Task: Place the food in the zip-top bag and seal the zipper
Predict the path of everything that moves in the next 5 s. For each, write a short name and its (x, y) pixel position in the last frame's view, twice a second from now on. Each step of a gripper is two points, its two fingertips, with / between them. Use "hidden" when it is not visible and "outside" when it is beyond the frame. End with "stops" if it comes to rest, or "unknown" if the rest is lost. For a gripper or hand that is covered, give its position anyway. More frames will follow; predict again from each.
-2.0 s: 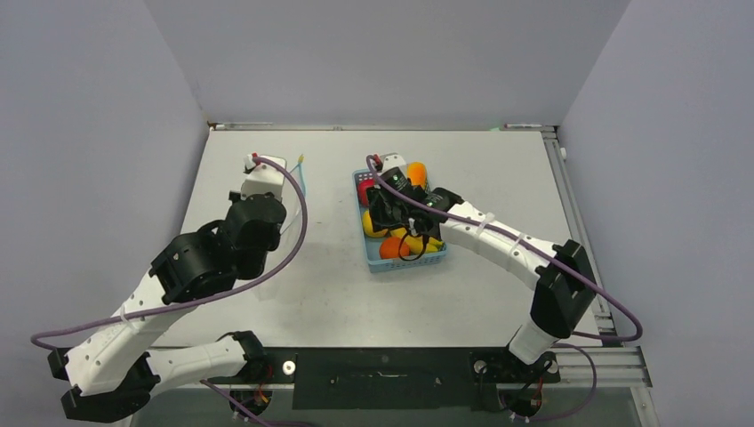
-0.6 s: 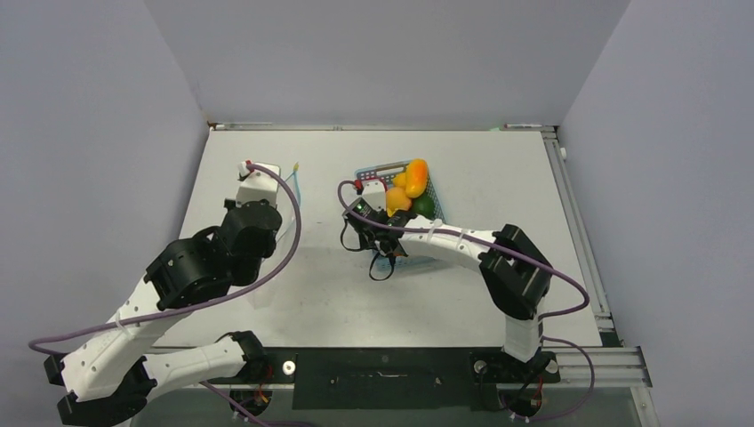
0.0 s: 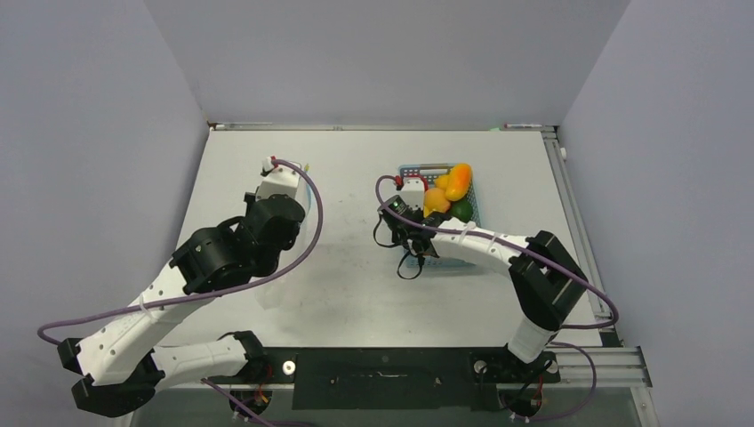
clear zip-top bag: (284, 237) (296, 237) (310, 239) (312, 245) (316, 249) (320, 250) (323, 248) stops
left gripper: (291, 191)/(296, 191) (313, 187)/(318, 188) (340, 186)/(344, 187) (344, 196)/(349, 197) (346, 206)/(351, 208) (349, 215)/(353, 216) (352, 217)/(357, 218) (354, 218)/(359, 219) (356, 220)/(361, 221) stops
right gripper: (401, 242)/(405, 243) (397, 234)/(401, 236) (397, 230)/(401, 232) (400, 220)/(404, 224) (384, 218)/(387, 222) (359, 221)/(361, 225) (356, 222)/(358, 226) (357, 223)/(359, 228) (354, 228)/(357, 233) (352, 233)/(355, 239) (352, 237)/(356, 243)

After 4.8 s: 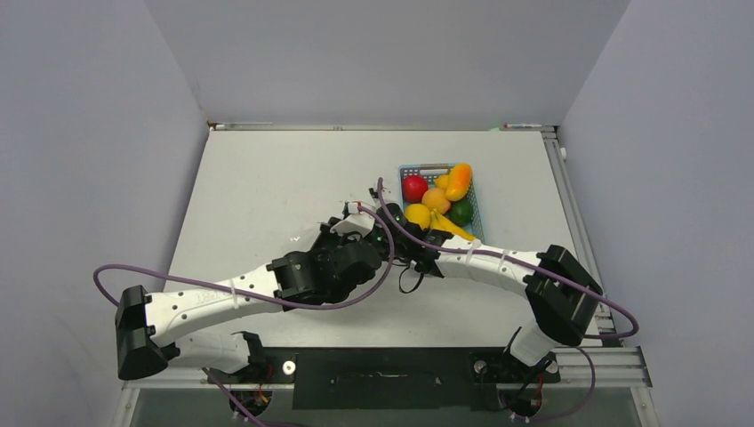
deep orange round fruit: hidden hidden hidden hidden (432, 247) (432, 247) (433, 247) (434, 239) (416, 222) (383, 212) (357, 219)
right gripper: (350, 237)/(353, 243) (357, 237)/(360, 243) (371, 211)/(379, 239) (391, 218)/(409, 237) (413, 235)/(440, 236) (416, 246)/(445, 245) (418, 251)/(445, 249) (420, 242)/(447, 240) (406, 225)/(426, 218) (380, 218)/(389, 203) (357, 230)/(360, 209)

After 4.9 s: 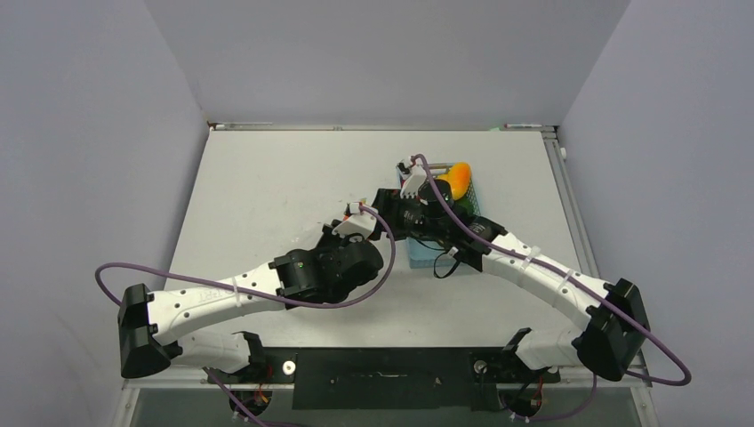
clear zip-top bag: (328, 244) (325, 246) (322, 249) (320, 250) (321, 250) (323, 251) (323, 251) (323, 251) (322, 257) (320, 263) (322, 266)
left gripper: (356, 223)/(360, 224) (350, 219)/(355, 221) (346, 219)/(351, 220) (344, 218)/(349, 219) (345, 218)/(350, 219) (348, 218)/(352, 219) (348, 218)/(352, 219) (348, 218)/(352, 219) (348, 215)/(352, 216) (348, 211)/(352, 212) (345, 206)/(349, 207)
right gripper: (359, 230)/(362, 209) (344, 234)/(347, 212) (338, 237)/(341, 216) (335, 242)/(336, 219) (337, 247)/(337, 221) (356, 244)/(357, 215) (359, 246)/(359, 217) (349, 245)/(350, 219) (351, 245)/(352, 227) (352, 246)/(353, 235) (357, 251)/(358, 242)

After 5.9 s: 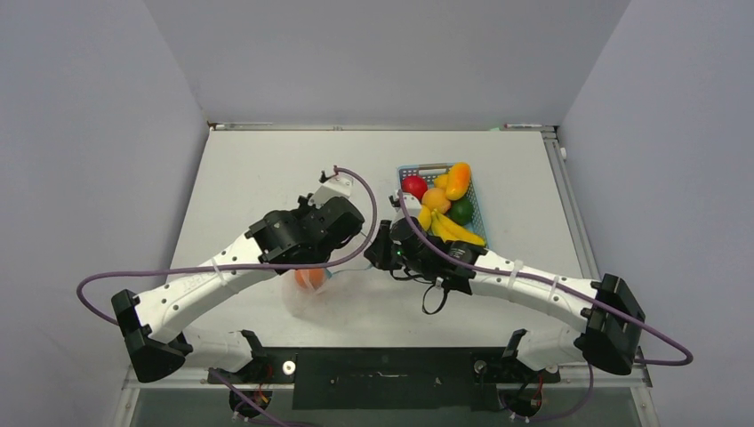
clear zip-top bag: (324, 270) (321, 270) (317, 270) (313, 270) stops
deep orange round fruit: (310, 276) (306, 277) (301, 279) (297, 281) (292, 278) stops
yellow-orange mango: (458, 182) (458, 182) (458, 182) (458, 182) (458, 182) (458, 182) hidden hidden hidden hidden (435, 205)
right gripper: (366, 258)/(365, 252) (365, 258)/(364, 251) (363, 256)/(362, 248) (361, 253)/(360, 245) (368, 247)/(366, 231) (403, 216)/(426, 224) (419, 202)/(444, 208) (435, 189)/(463, 193) (443, 184)/(470, 187) (444, 185)/(468, 190) (421, 196)/(449, 208)

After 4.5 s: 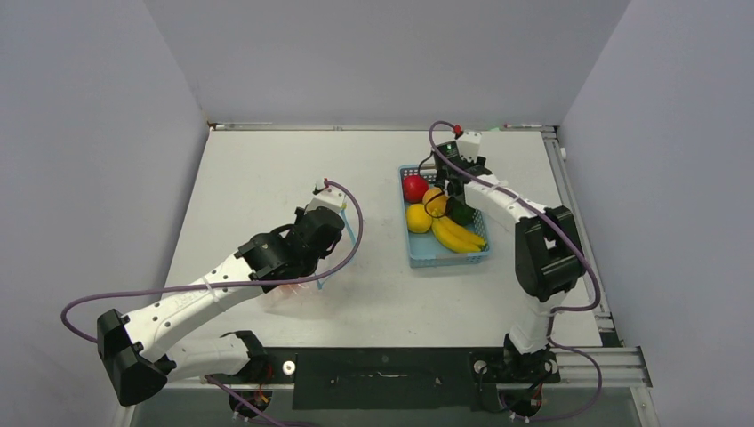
yellow-orange mango: hidden (437, 204) (406, 217) (375, 230) (354, 240) (340, 243) (326, 251) (302, 272) (280, 287) stops
right gripper: (445, 184)/(469, 189) (422, 195)/(451, 207) (398, 216)/(417, 214) (373, 238)/(384, 221) (352, 249)/(359, 226) (336, 249)/(343, 226) (332, 248)/(338, 221) (332, 248)/(337, 215) (332, 248)/(337, 215) (366, 223)/(357, 211) (400, 217)/(427, 222)

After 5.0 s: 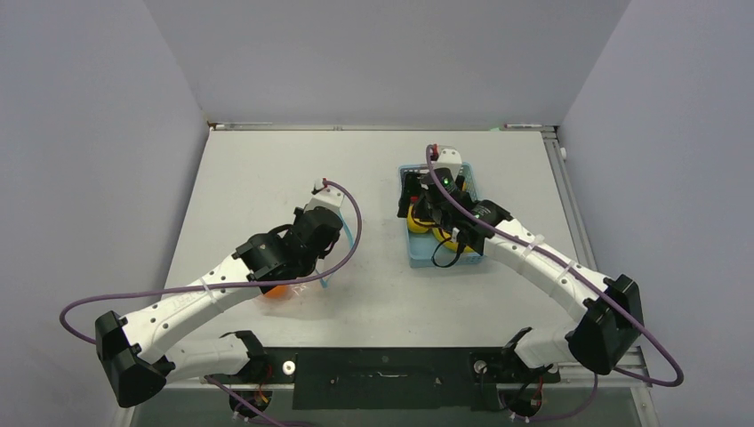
round yellow fruit: (418, 218) (418, 218) (418, 218) (419, 220) (420, 221) (421, 225) (417, 226) (403, 223) (376, 220) (351, 228) (339, 240)
right gripper: (401, 217)/(428, 222) (406, 222)/(434, 226) (405, 211)/(433, 214) (405, 212)/(433, 214) (405, 216)/(434, 217) (407, 222)/(435, 220) (403, 224)/(431, 220) (389, 224)/(416, 220) (373, 224)/(378, 210) (352, 232)/(347, 214) (339, 245)/(335, 225)

